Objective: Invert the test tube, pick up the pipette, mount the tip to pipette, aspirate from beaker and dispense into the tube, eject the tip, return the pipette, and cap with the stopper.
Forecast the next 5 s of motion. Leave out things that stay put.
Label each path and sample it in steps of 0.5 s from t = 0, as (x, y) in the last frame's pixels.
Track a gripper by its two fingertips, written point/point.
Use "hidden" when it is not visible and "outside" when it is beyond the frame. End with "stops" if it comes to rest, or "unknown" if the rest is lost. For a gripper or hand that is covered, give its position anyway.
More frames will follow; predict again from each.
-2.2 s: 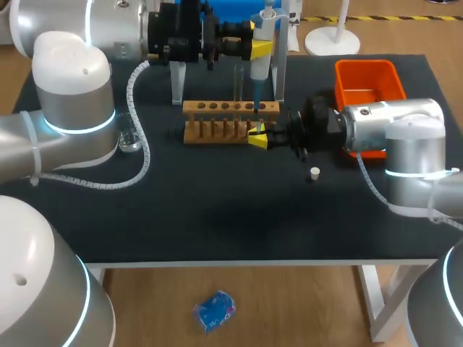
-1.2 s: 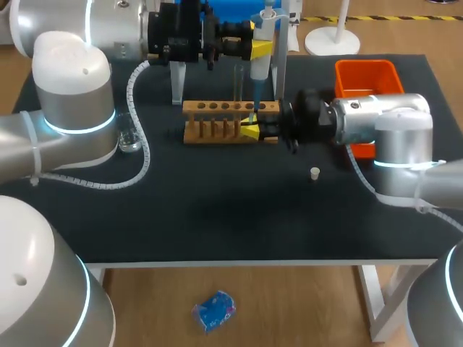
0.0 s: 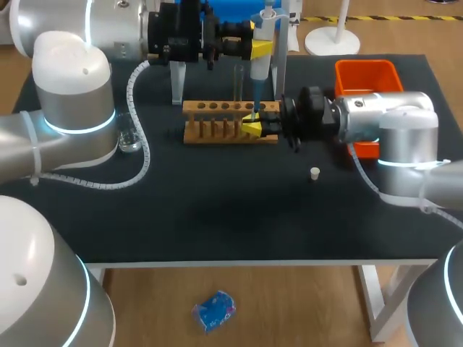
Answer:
robot's right gripper: (240, 126)/(239, 124) (240, 126)/(240, 124) (241, 126)/(241, 124) (242, 125)/(242, 123) (242, 124)/(241, 122) (241, 122)/(240, 120) (241, 120)/(240, 118) (240, 119)/(240, 116) stops

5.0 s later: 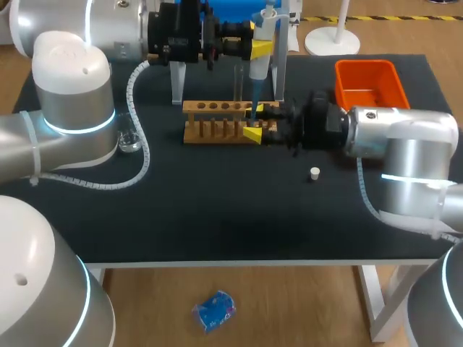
white and blue pipette: (262, 51) (262, 51) (262, 51) (229, 46) (187, 50) (169, 53) (140, 51) (101, 48) (102, 49) stops
translucent blue pipette tip: (252, 121) (252, 121) (252, 121) (224, 118) (190, 122) (175, 126) (151, 121) (119, 111) stops
robot's left gripper: (271, 34)/(272, 43) (271, 35)/(273, 43) (271, 35)/(273, 43) (245, 28)/(247, 36) (188, 34)/(192, 41) (175, 39)/(179, 47) (132, 25)/(137, 32) (101, 29)/(106, 36) (105, 35)/(108, 42) stops
robot's right gripper: (241, 129)/(242, 114) (261, 146)/(256, 116) (287, 146)/(274, 118) (287, 147)/(274, 119) (287, 147)/(274, 119) (287, 147)/(274, 119) (287, 147)/(274, 119) (287, 147)/(274, 119) (270, 147)/(262, 118) (234, 149)/(233, 120) (229, 150)/(229, 120)

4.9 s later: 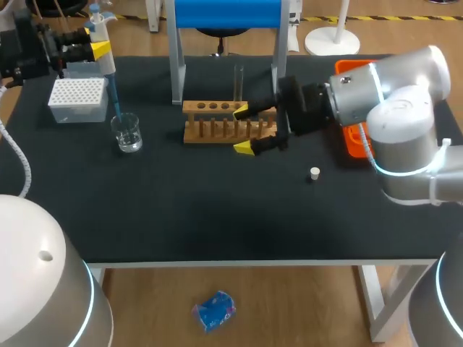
white and blue pipette: (103, 52) (103, 52) (103, 52) (103, 52) (103, 52) (106, 54) (109, 57) (112, 62) (112, 69) (113, 77) (114, 80)
translucent blue pipette tip: (119, 114) (119, 114) (119, 114) (119, 114) (119, 114) (120, 114) (123, 115) (125, 119) (127, 126) (128, 132) (129, 135)
robot's left gripper: (106, 35)/(109, 42) (106, 35)/(109, 42) (106, 35)/(109, 42) (106, 35)/(109, 42) (106, 35)/(109, 42) (107, 34)/(110, 42) (112, 38)/(115, 46) (114, 45)/(117, 52) (115, 54)/(118, 61) (117, 62)/(119, 69) (117, 65)/(120, 72)
robot's right gripper: (232, 148)/(231, 119) (203, 157)/(209, 126) (180, 158)/(189, 130) (163, 165)/(172, 138) (157, 165)/(168, 137) stops

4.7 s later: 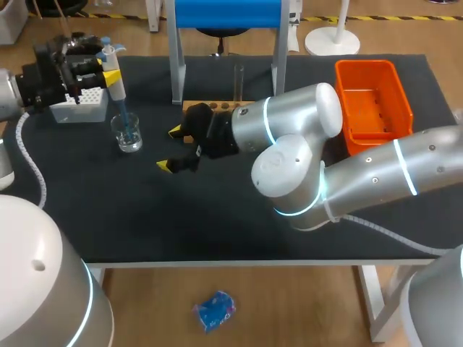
robot's right gripper: (157, 165)/(167, 138) (157, 165)/(167, 138) (157, 165)/(167, 138) (152, 162)/(161, 133) (149, 136)/(153, 104) (157, 95)/(157, 64) (154, 54)/(152, 47) (133, 42)/(133, 42) (131, 43)/(131, 43) (109, 37)/(109, 37) (100, 37)/(100, 37)

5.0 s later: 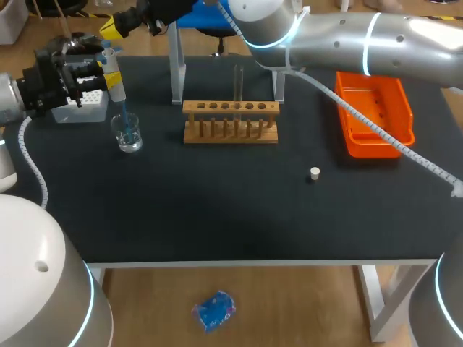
robot's right gripper: (100, 37)/(100, 37) (100, 39)/(100, 39) (100, 41)/(100, 41) (100, 43)/(100, 43) (101, 47)/(101, 47) (102, 50)/(102, 50) (103, 52)/(103, 52) (104, 53)/(104, 53) (104, 52)/(104, 52) (102, 48)/(102, 48) (101, 43)/(101, 43)

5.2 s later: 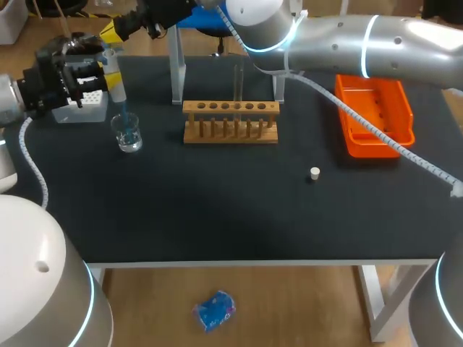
robot's right gripper: (101, 40)/(101, 40) (108, 29)/(108, 29) (144, 51)/(143, 35) (172, 99)/(175, 70) (191, 114)/(197, 82) (194, 112)/(199, 81) (232, 95)/(236, 65) (272, 97)/(273, 69) (273, 97)/(272, 71) (266, 88)/(263, 64) (262, 87)/(258, 62)

